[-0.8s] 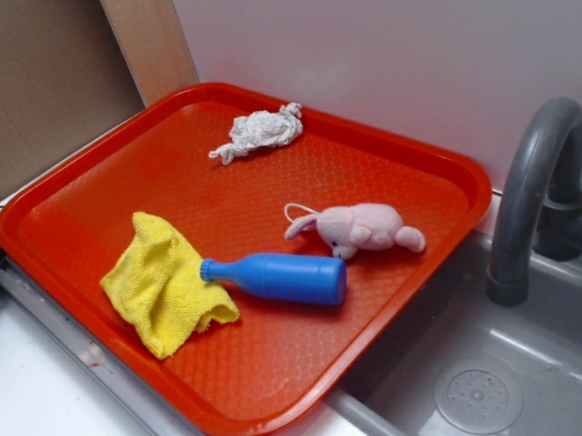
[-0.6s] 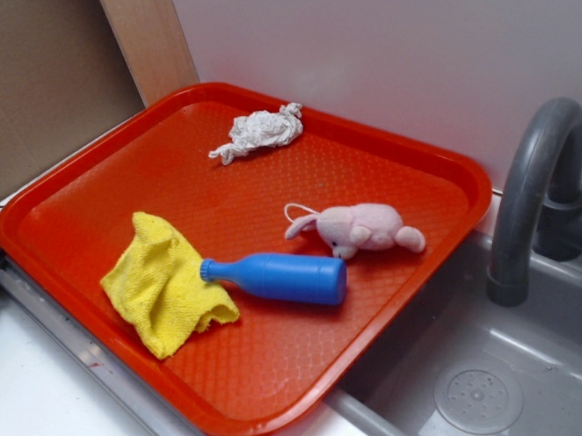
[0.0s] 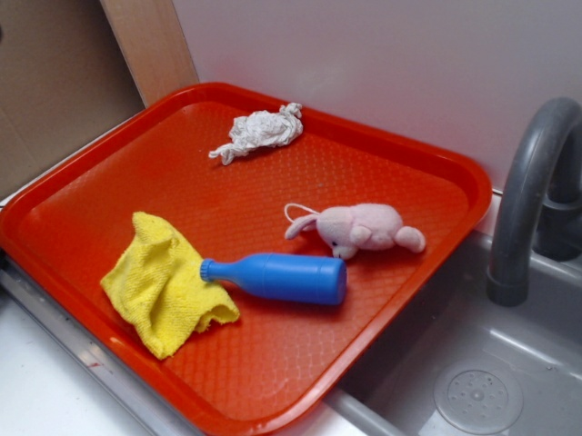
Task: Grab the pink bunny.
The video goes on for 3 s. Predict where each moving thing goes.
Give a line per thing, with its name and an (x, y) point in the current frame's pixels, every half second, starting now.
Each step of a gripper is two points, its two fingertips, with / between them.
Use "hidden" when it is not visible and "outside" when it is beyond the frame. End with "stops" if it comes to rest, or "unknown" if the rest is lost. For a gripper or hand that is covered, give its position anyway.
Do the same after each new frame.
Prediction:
pink plush bunny: (357, 229) (357, 229) (357, 229) (360, 227) (371, 226) (338, 204) (218, 99)
robot's right gripper: outside (157, 68)/(172, 106) (309, 111)/(318, 160) (373, 195)/(377, 251) (386, 222)/(388, 271) (356, 216)/(363, 253) (239, 86)/(260, 107)

